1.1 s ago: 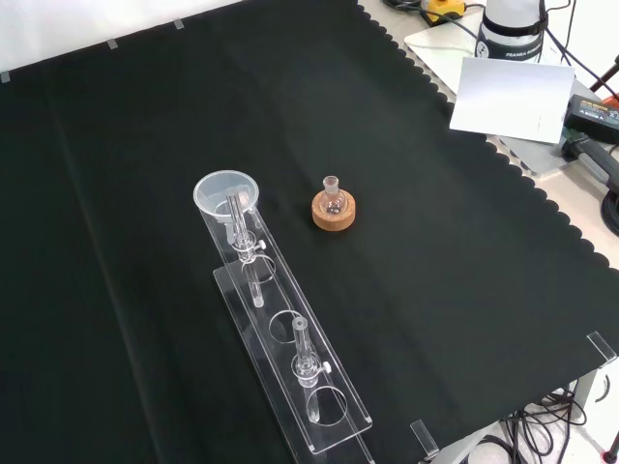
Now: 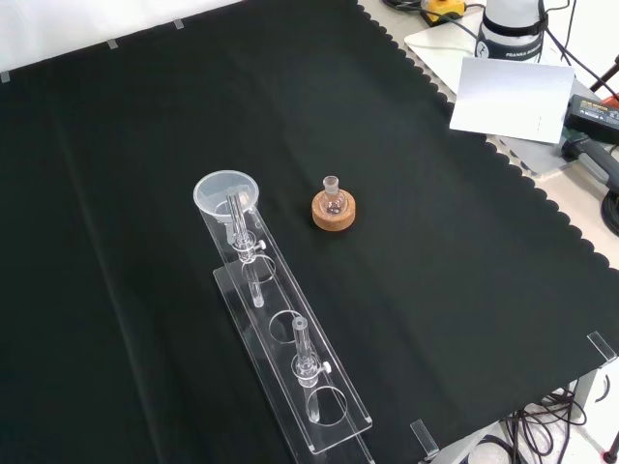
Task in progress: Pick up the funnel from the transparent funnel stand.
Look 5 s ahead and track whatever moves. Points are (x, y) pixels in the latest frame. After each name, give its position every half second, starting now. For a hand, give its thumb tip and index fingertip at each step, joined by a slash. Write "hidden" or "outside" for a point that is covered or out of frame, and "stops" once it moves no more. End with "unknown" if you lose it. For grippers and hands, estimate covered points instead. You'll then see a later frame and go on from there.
white robot hand: outside outside outside (292, 68)/(199, 48) (312, 96)/(209, 81) (308, 133)/(207, 126) (298, 160)/(199, 160) (290, 175)/(191, 177) (282, 188)/(183, 191) (279, 200)/(182, 204) (279, 204)/(181, 207)

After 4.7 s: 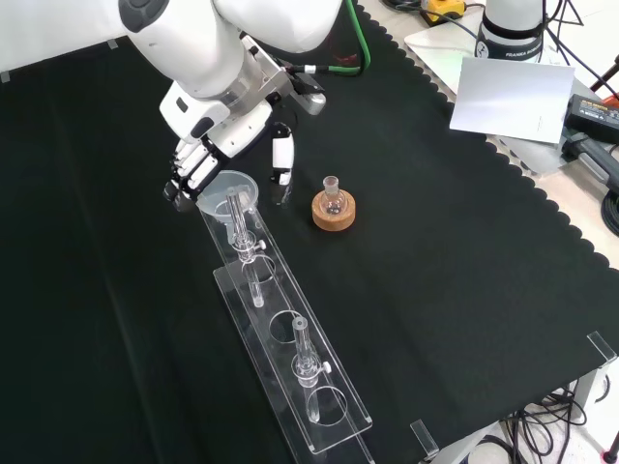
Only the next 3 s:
translucent plastic funnel: (226, 199) (229, 197) (233, 194) (237, 186) (245, 157) (252, 127) (257, 109)
white robot hand: (279, 204)/(182, 209) (279, 204)/(181, 206) (279, 203)/(180, 203) (280, 198)/(181, 193) (288, 170)/(191, 159) (296, 143)/(201, 124) (301, 127)/(207, 103)

